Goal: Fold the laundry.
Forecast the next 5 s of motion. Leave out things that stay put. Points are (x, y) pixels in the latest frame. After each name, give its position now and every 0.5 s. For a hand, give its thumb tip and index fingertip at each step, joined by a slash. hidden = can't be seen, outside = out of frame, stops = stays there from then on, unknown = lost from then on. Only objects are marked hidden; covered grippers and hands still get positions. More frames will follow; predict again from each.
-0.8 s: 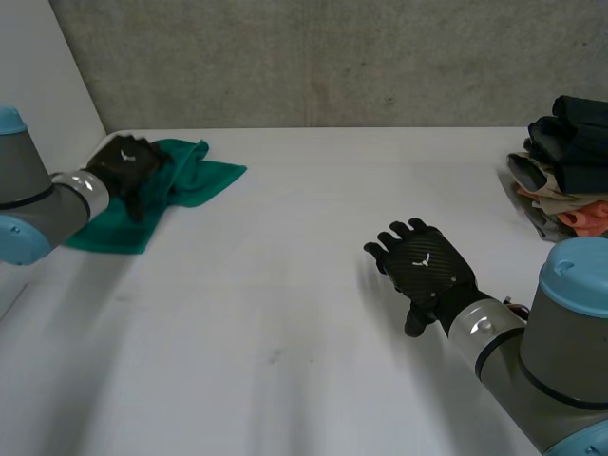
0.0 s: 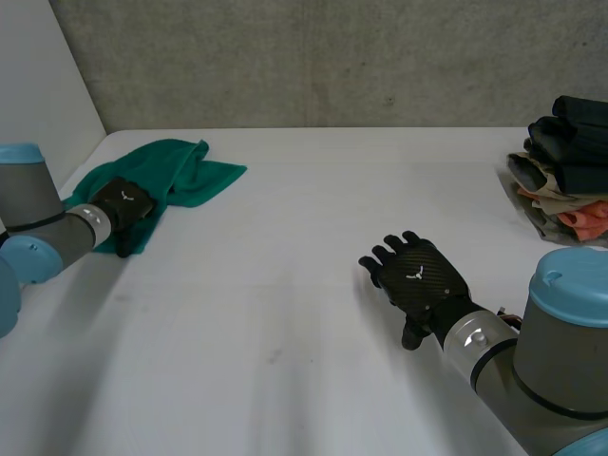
green towel: (152, 192) (154, 183) (149, 166) (254, 253) (294, 308) (300, 325) (300, 325) (308, 275) (321, 243) (326, 244) (327, 245)
left black-gloved robot hand: (123, 255)/(153, 211) (123, 231)/(152, 198) (119, 135)/(138, 105) (309, 99)/(330, 72) (233, 168)/(262, 110) (170, 224)/(205, 171) (169, 235)/(202, 205) (168, 215)/(195, 189) (183, 215)/(201, 162) (174, 281)/(201, 215) (164, 310)/(196, 253)
right black-gloved robot hand: (409, 346)/(361, 260) (409, 349)/(359, 263) (416, 336)/(370, 251) (468, 288)/(443, 201) (452, 340)/(417, 249) (429, 373)/(388, 283) (399, 344)/(361, 266) (408, 241)/(383, 187) (426, 187)/(409, 128) (446, 258)/(421, 196) (462, 299)/(435, 249)

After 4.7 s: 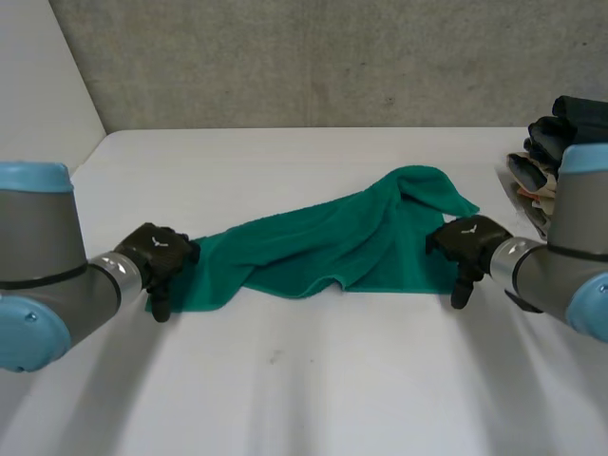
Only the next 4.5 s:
green towel: (326, 244) (328, 245) (330, 246) (332, 247) (325, 250) (320, 230) (313, 94) (314, 146) (329, 279) (325, 276)
left black-gloved robot hand: (161, 319)/(197, 256) (166, 305)/(196, 252) (170, 290)/(195, 248) (175, 276)/(194, 244) (139, 256)/(157, 233) (69, 206)/(90, 182) outside (124, 172)/(136, 150) (114, 332)/(136, 302) (128, 276)/(141, 246)
right black-gloved robot hand: (458, 305)/(428, 247) (465, 295)/(440, 251) (473, 285)/(451, 255) (481, 276)/(463, 258) (522, 279)/(501, 264) (599, 229)/(579, 213) (590, 74)/(573, 63) (538, 192)/(520, 179) (576, 329)/(548, 310) (526, 241)/(491, 199)

